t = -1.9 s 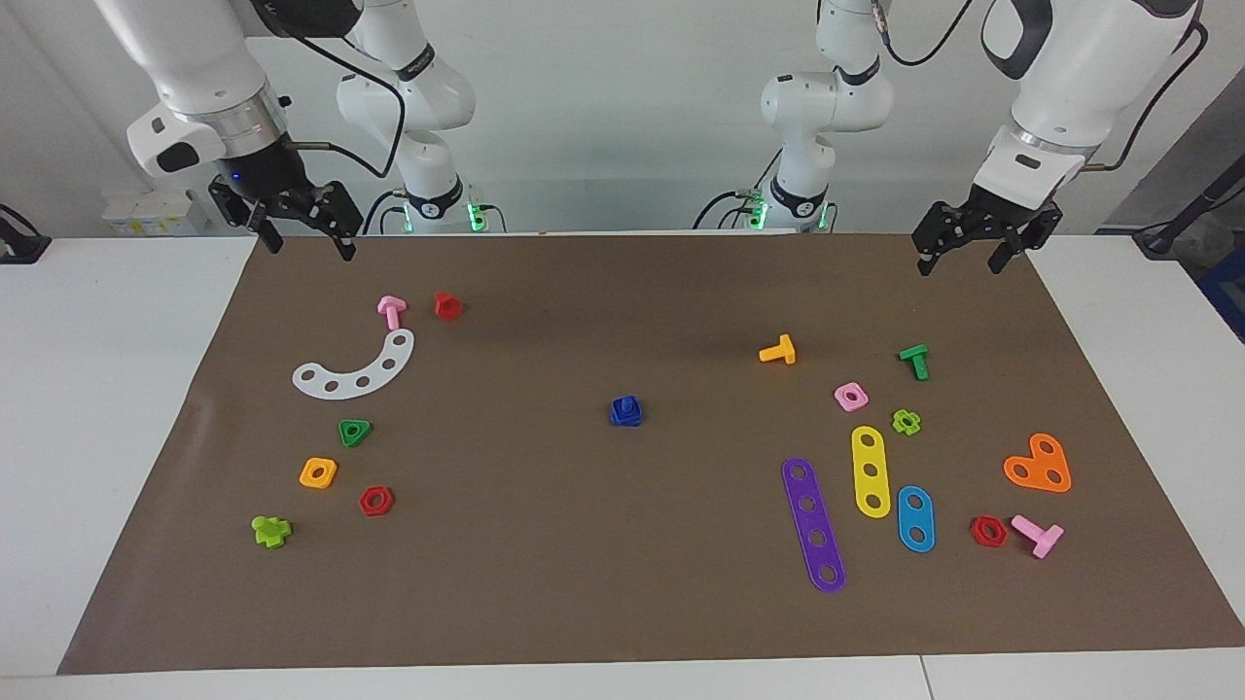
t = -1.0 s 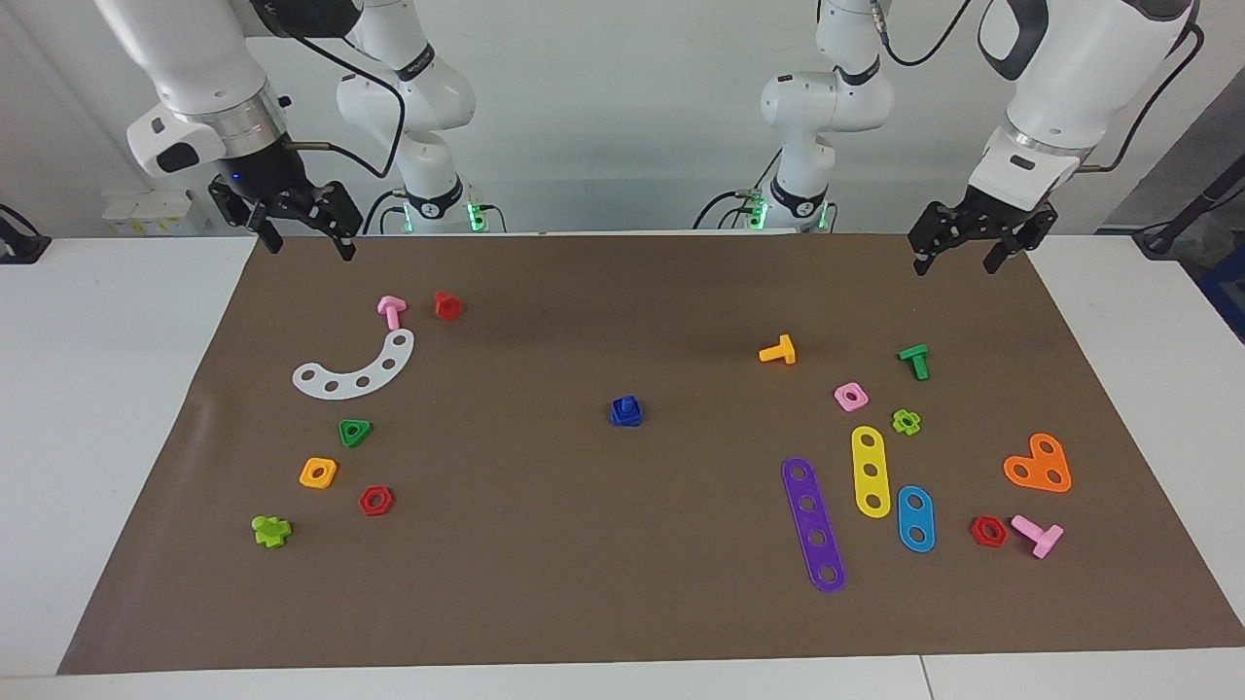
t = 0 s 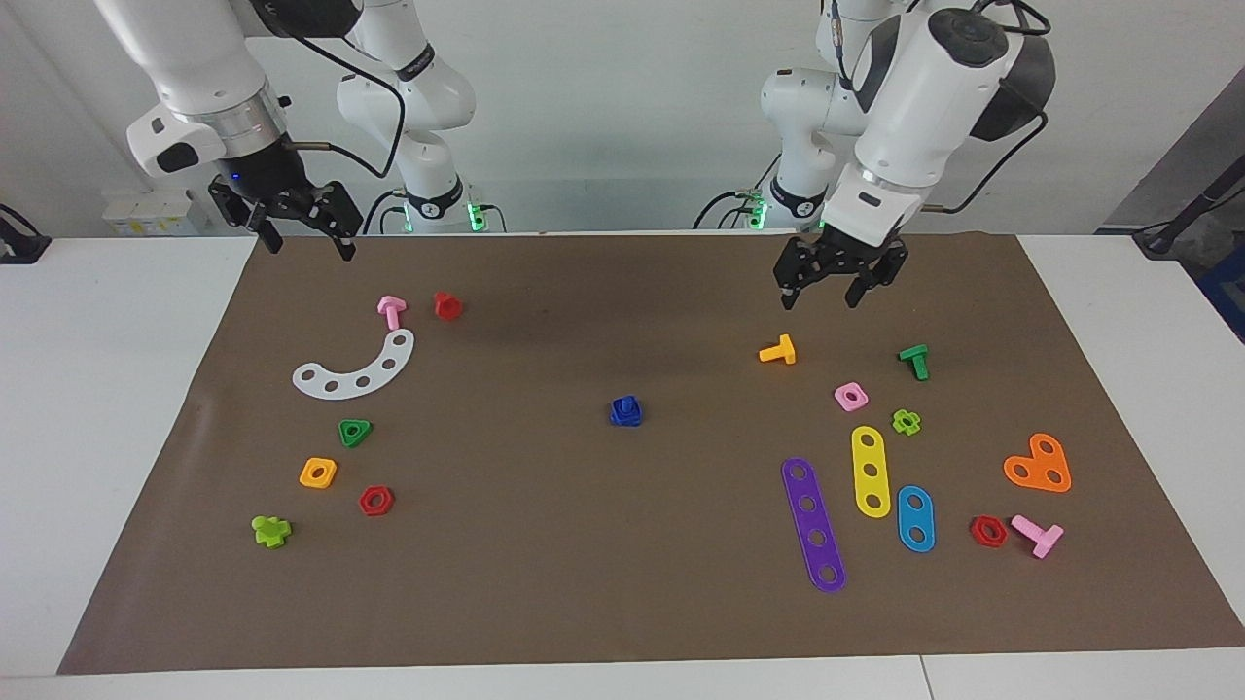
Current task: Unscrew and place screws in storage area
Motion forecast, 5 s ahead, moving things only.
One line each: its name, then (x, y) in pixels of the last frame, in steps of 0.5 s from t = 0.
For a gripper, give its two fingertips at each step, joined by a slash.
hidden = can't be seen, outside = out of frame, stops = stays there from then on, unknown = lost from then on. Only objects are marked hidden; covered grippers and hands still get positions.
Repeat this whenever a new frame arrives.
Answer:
robot's left gripper: (793, 303)/(852, 301) (705, 354)/(758, 349) (648, 373)/(699, 371) (619, 403)/(665, 401) (610, 413)/(655, 412) (608, 415)/(651, 414) (607, 411)/(647, 410) stops

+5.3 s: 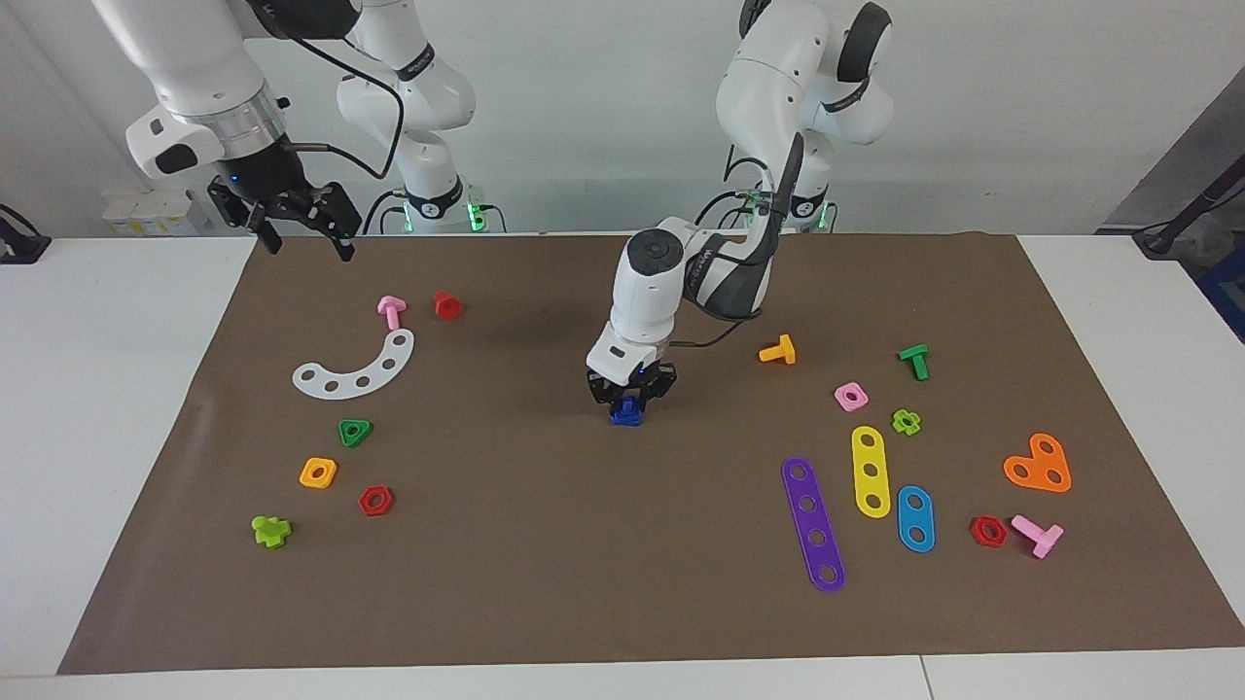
blue square nut: (626, 404) (626, 405) (628, 406) (628, 399) (656, 410) (705, 413) (777, 416) (780, 410) (790, 414) stops
robot's left gripper: (611, 412)/(638, 409) (612, 412)/(637, 409) (613, 414)/(639, 411) (614, 402)/(640, 398) (650, 416)/(677, 410) (726, 434)/(753, 431) (764, 412)/(791, 413) (771, 405)/(797, 409) (773, 404)/(824, 412) (841, 380)/(896, 382) (911, 316)/(969, 314)
robot's right gripper: (279, 248)/(346, 255) (279, 248)/(346, 255) (279, 248)/(346, 255) (279, 248)/(346, 255) (278, 248)/(346, 255) (317, 286)/(385, 291) (512, 390)/(571, 394) (584, 404)/(638, 407) (602, 417)/(639, 419) (606, 417)/(637, 418) (611, 414)/(639, 415)

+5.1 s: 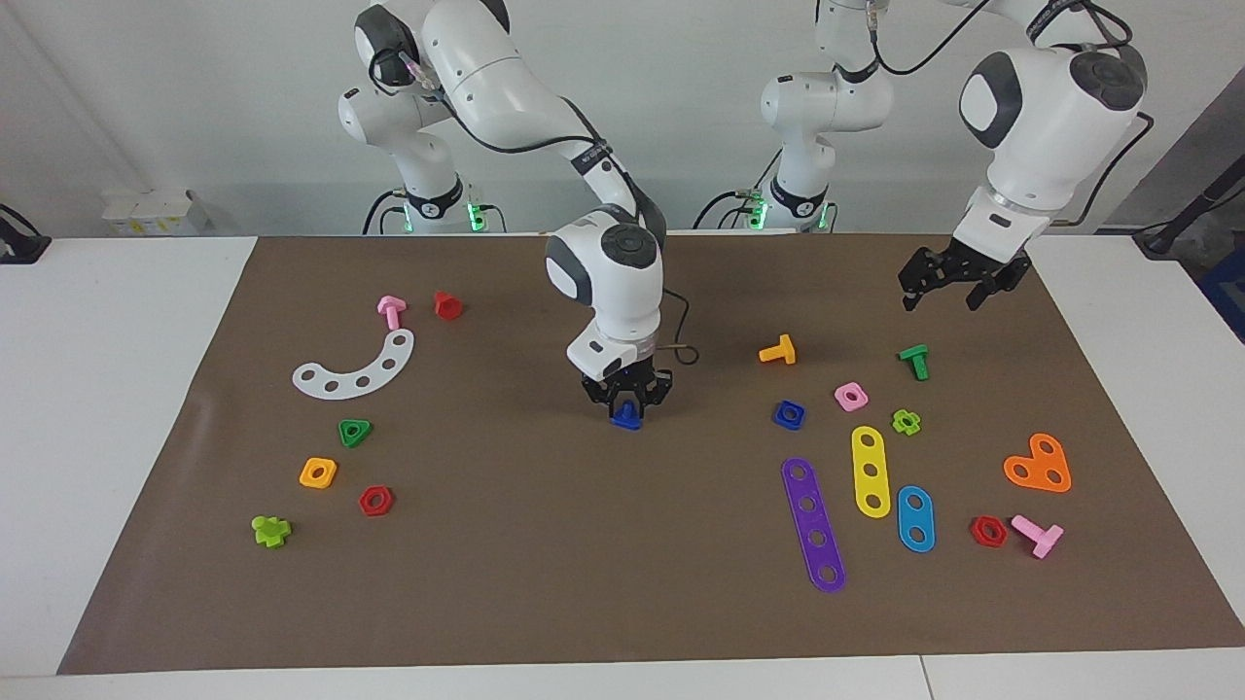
blue triangular-head screw: (626, 416) (626, 416) (626, 416) (622, 420) (606, 425) (537, 435) (403, 446) stops
robot's left gripper: (913, 306)/(972, 304) (926, 269)/(988, 267) (923, 269)/(985, 267) (928, 274)/(992, 272) (929, 267)/(997, 265) (929, 267)/(997, 265) (923, 268)/(989, 266) (915, 267)/(980, 266) (909, 264)/(972, 262) (917, 267)/(982, 266) (919, 265)/(985, 263)
robot's right gripper: (612, 414)/(639, 415) (614, 415)/(638, 415) (614, 415)/(639, 416) (621, 416)/(632, 417) (600, 426)/(611, 427) (443, 439)/(456, 439) (395, 446)/(407, 446) (386, 438)/(404, 439) (309, 405)/(371, 409) (234, 277)/(305, 285) (231, 237)/(302, 245)

